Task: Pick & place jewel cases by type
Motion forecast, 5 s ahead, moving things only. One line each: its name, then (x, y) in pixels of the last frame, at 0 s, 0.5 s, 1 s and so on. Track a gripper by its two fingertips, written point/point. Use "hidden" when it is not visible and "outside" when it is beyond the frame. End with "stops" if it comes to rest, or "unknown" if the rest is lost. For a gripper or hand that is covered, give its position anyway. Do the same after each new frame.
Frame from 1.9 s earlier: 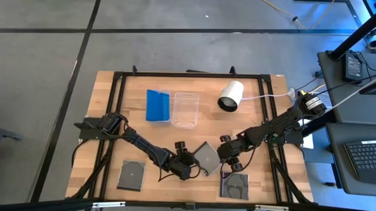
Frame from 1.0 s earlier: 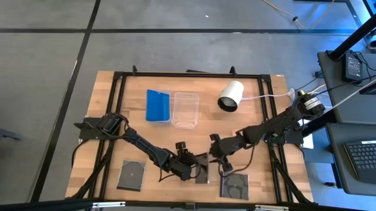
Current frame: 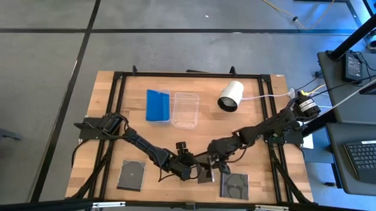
slim black jewel case: (204, 167) (203, 167) (200, 168) (200, 168) (200, 168) (202, 167) (204, 166) (207, 164) (208, 162) stops
robot's right gripper: (210, 169)/(209, 163) (208, 166)/(208, 161) (205, 167)/(205, 163) (206, 168)/(207, 165) (206, 168)/(206, 165) (203, 166)/(204, 164) (208, 165)/(209, 161) (206, 161)/(207, 157) (204, 156)/(206, 152) (201, 152)/(203, 148) (201, 150)/(202, 149)

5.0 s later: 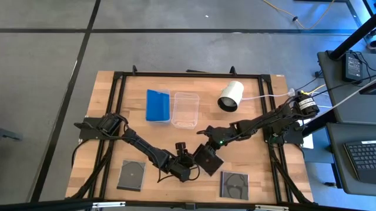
slim black jewel case: (208, 160) (207, 160) (206, 159) (199, 150) (192, 134) (188, 111) (187, 100) (189, 100) (192, 98) (191, 105) (189, 110)
robot's left gripper: (191, 155)/(192, 162) (190, 154)/(190, 162) (176, 141)/(178, 148) (166, 137)/(169, 144) (163, 138)/(167, 144) (163, 138)/(167, 144) (164, 136)/(168, 142) (161, 138)/(164, 145) (161, 129)/(162, 136) (162, 127)/(164, 133) (163, 127)/(164, 134)
robot's right gripper: (201, 150)/(202, 149) (202, 152)/(202, 151) (200, 153)/(200, 152) (194, 149)/(194, 147) (187, 126)/(187, 125) (187, 96)/(187, 95) (188, 91)/(188, 90) (187, 93)/(188, 92) (190, 88)/(191, 88) (191, 94)/(193, 93) (189, 101)/(190, 101)

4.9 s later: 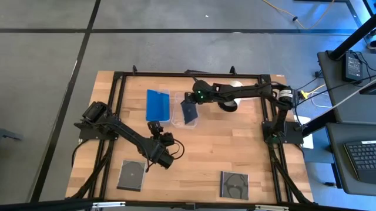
robot's left gripper: (163, 127)/(164, 134) (163, 127)/(165, 134) (163, 127)/(165, 134) (163, 127)/(165, 134) (169, 135)/(171, 142) (190, 151)/(190, 159) (197, 156)/(195, 162) (190, 150)/(188, 157) (188, 147)/(186, 155) stops
robot's right gripper: (189, 100)/(191, 100) (187, 100)/(190, 100) (181, 102)/(186, 102) (199, 99)/(205, 97) (213, 125)/(218, 119) (228, 167)/(229, 160) (229, 174)/(229, 168) (222, 174)/(222, 168) (222, 177)/(221, 171) (222, 181)/(221, 175) (220, 178)/(219, 173)

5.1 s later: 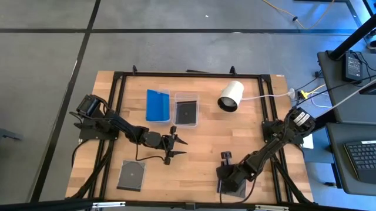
glossy dark jewel case: (231, 183) (232, 183) (231, 184) (222, 179) (212, 163) (207, 152) (209, 153) stops
robot's left gripper: (188, 145)/(187, 153) (188, 145)/(187, 153) (188, 145)/(186, 153) (188, 145)/(186, 153) (188, 145)/(186, 153) (188, 145)/(186, 153) (187, 145)/(186, 153) (187, 148)/(186, 155) (192, 154)/(191, 161) (192, 153)/(191, 161) (192, 154)/(190, 165)
robot's right gripper: (219, 176)/(218, 170) (219, 168)/(218, 163) (220, 180)/(219, 175) (211, 171)/(209, 165) (203, 154)/(202, 149) (197, 147)/(197, 142) (213, 149)/(212, 143) (224, 151)/(223, 146) (225, 147)/(223, 143) (223, 148)/(222, 143) (223, 151)/(221, 146)

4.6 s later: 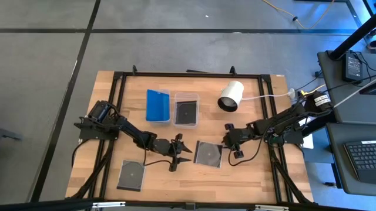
glossy dark jewel case: (208, 154) (208, 155) (208, 156) (208, 158) (208, 161) (207, 161) (207, 161) (208, 162) stops
robot's left gripper: (192, 153)/(191, 161) (192, 154)/(189, 166) (193, 158)/(192, 170) (192, 157)/(192, 170) (194, 151)/(193, 163) (197, 154)/(195, 166) (196, 155)/(194, 167) (198, 155)/(196, 168) (201, 153)/(199, 166) (204, 154)/(200, 165) (204, 156)/(199, 164)
robot's right gripper: (223, 148)/(222, 143) (223, 151)/(221, 146) (223, 151)/(221, 146) (225, 157)/(223, 153) (226, 162)/(223, 157) stops

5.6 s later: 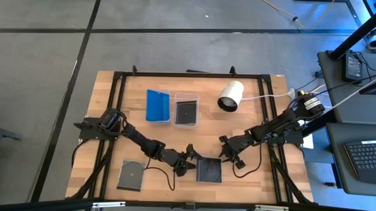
glossy dark jewel case: (209, 170) (209, 171) (208, 171) (208, 170) (209, 169) (210, 168) (206, 166) (199, 163) (192, 160) (186, 154) (187, 141)
robot's left gripper: (203, 160)/(198, 167) (204, 160)/(199, 167) (204, 160)/(199, 168) (203, 160)/(199, 167) (202, 162)/(200, 165) (201, 163)/(201, 164) (199, 163)/(198, 164) (186, 154)/(186, 155) (182, 154)/(182, 155) (178, 144)/(177, 145) (179, 132)/(179, 134)
robot's right gripper: (222, 162)/(219, 158) (221, 162)/(218, 158) (221, 162)/(218, 158) (221, 162)/(218, 158) (221, 162)/(218, 158) (221, 163)/(218, 158) (223, 158)/(221, 153) (217, 155)/(216, 150) (211, 146)/(209, 141) (214, 153)/(210, 147) (213, 154)/(210, 147)

